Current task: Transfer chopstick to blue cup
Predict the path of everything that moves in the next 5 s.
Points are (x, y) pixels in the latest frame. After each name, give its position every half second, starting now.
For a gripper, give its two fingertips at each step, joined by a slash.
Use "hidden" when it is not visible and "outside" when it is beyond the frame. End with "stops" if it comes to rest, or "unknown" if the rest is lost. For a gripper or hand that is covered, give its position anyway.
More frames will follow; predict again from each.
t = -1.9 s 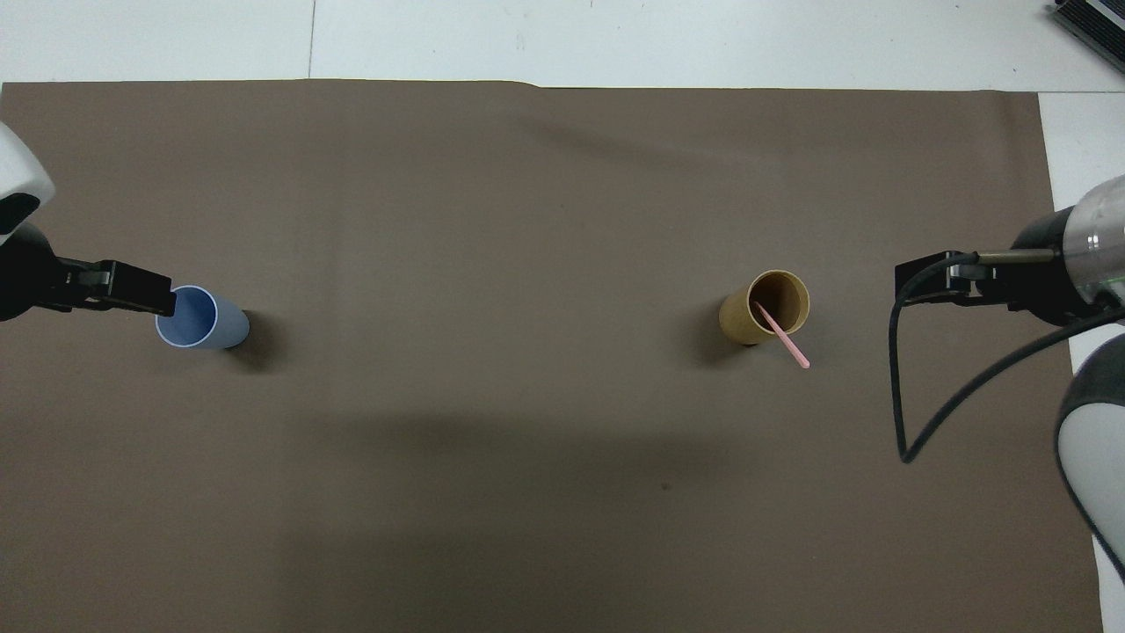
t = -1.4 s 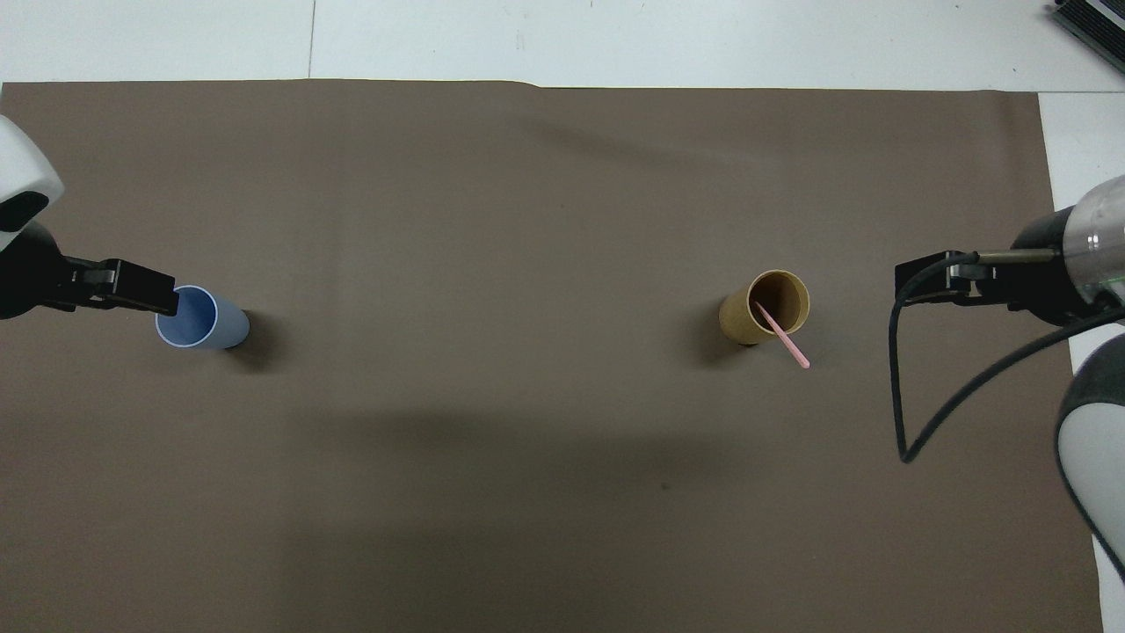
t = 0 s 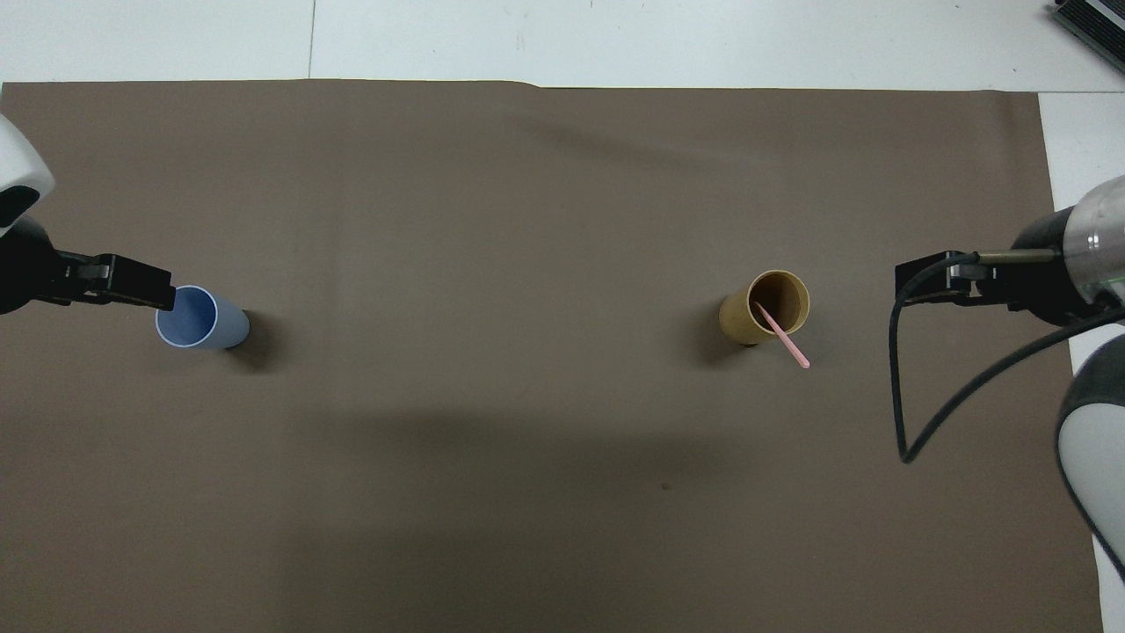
blue cup: (200, 318) (200, 318) (200, 318) (200, 318) (200, 318) (231, 313) (344, 312) (440, 326) (450, 331) stops
robot's left gripper: (164, 296)/(66, 293) (153, 303)/(68, 304) (178, 327)/(106, 323) (197, 320)/(134, 316) (179, 319)/(165, 318) (178, 314)/(174, 314) (339, 309)/(336, 309) (416, 326)/(413, 327) (430, 332)/(426, 332) (461, 333)/(410, 337) (443, 322)/(367, 328)
robot's right gripper: (1009, 296)/(905, 292) (1009, 296)/(905, 292) (1009, 296)/(905, 292) (1009, 296)/(905, 292) (1009, 296)/(905, 292) (1009, 296)/(905, 292) (1009, 296)/(905, 292) (1009, 296)/(905, 292) (1009, 296)/(904, 292) (987, 290)/(884, 288) (904, 286)/(812, 291)

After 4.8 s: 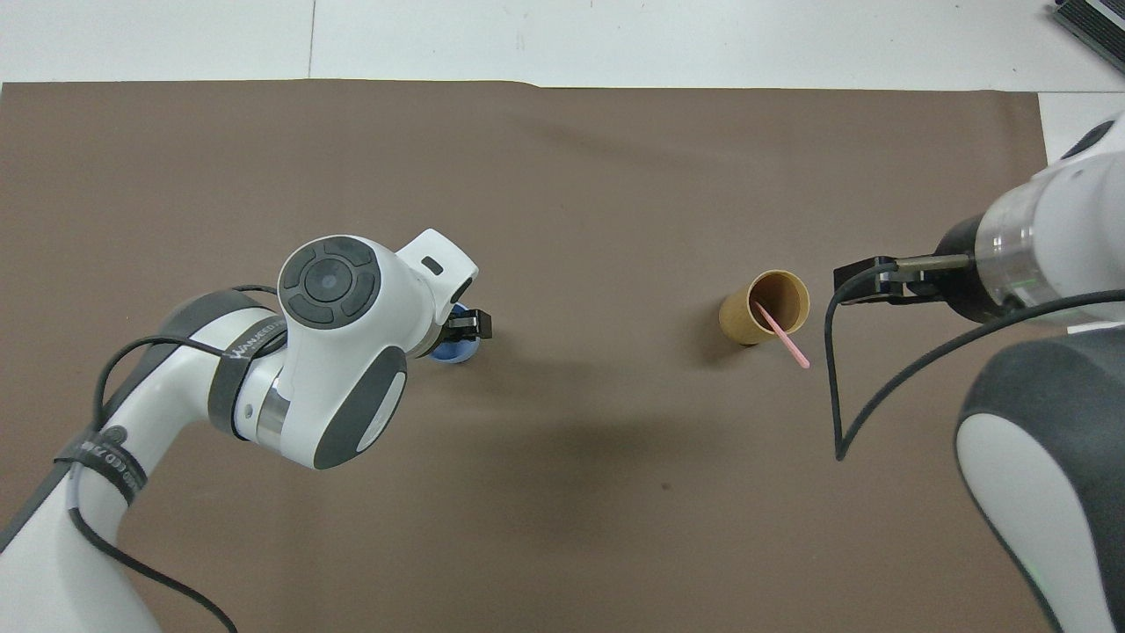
pink chopstick: (782, 336) (782, 336) (782, 336) (782, 336) (782, 336) (782, 334) (779, 317) (801, 293) (827, 290) (769, 333) (646, 404)
robot's left gripper: (468, 330)/(400, 335) (361, 317)/(277, 315) (156, 304)/(68, 295) (137, 300)/(45, 291) (106, 310)/(11, 302) (87, 313)/outside stops
robot's right gripper: (943, 290)/(845, 292) (867, 301)/(782, 307) (844, 321)/(767, 327) (832, 336)/(768, 340) (813, 349)/(776, 351) (802, 352)/(786, 353) (799, 343)/(792, 344) (836, 329)/(828, 329) (880, 332)/(872, 332) (817, 376)/(808, 374) (663, 435)/(655, 431)

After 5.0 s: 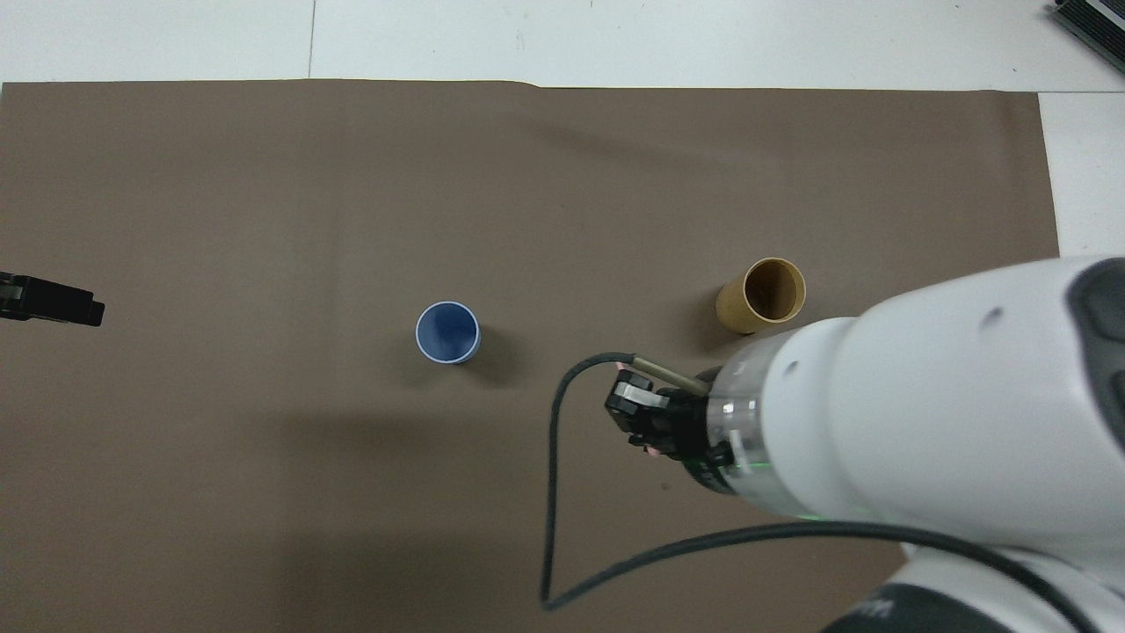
robot's right gripper: (648, 437)/(640, 433) (487, 430)/(480, 424) (414, 414)/(408, 408) (404, 410)/(398, 404) (418, 417)/(412, 411) (424, 416)/(418, 411) (423, 410)/(417, 405) (426, 404)/(419, 398) (439, 377)/(433, 371) stops

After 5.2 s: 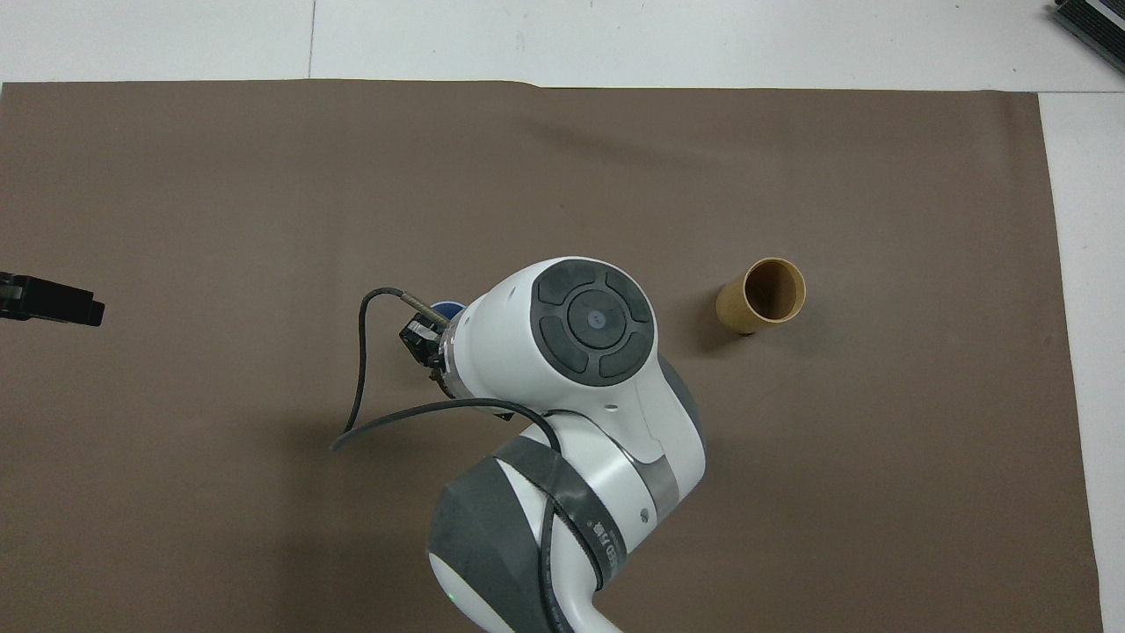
robot's right gripper: (445, 377)/(438, 372) (455, 386)/(422, 360) (498, 380)/(427, 332) (595, 339)/(514, 302) (812, 332)/(716, 318) (926, 304)/(826, 299) (984, 306)/(881, 302) (1013, 308)/(910, 299) (1011, 310)/(913, 301) (1010, 306)/(913, 297) (1034, 295)/(935, 286)

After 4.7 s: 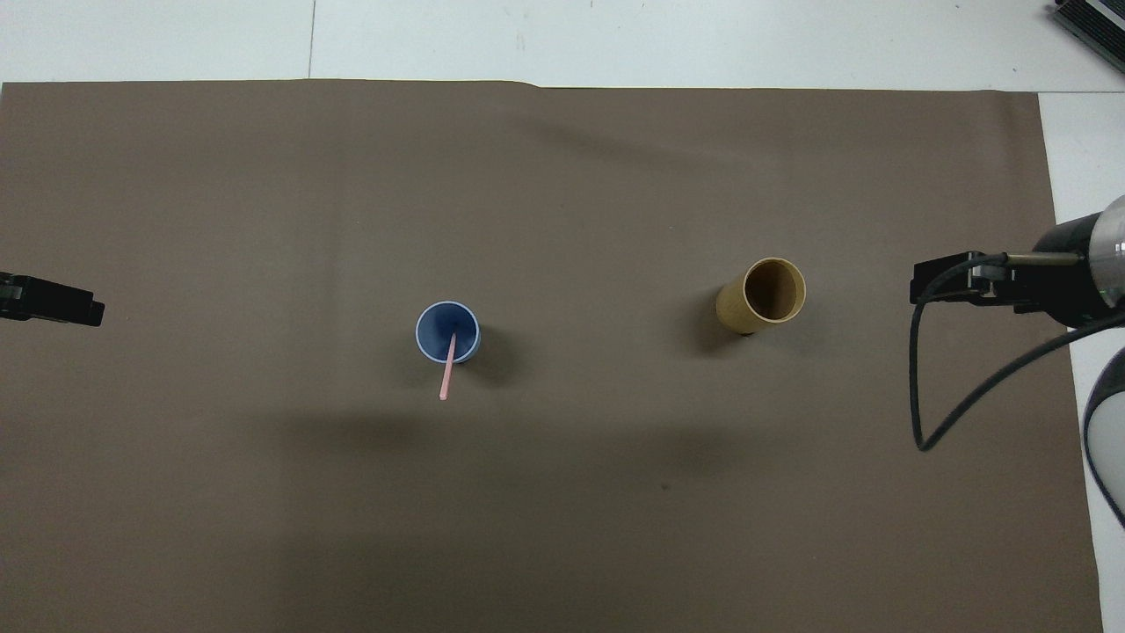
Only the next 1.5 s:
robot's right gripper: (1015, 299)/(917, 291) (1039, 294)/(940, 285) stops

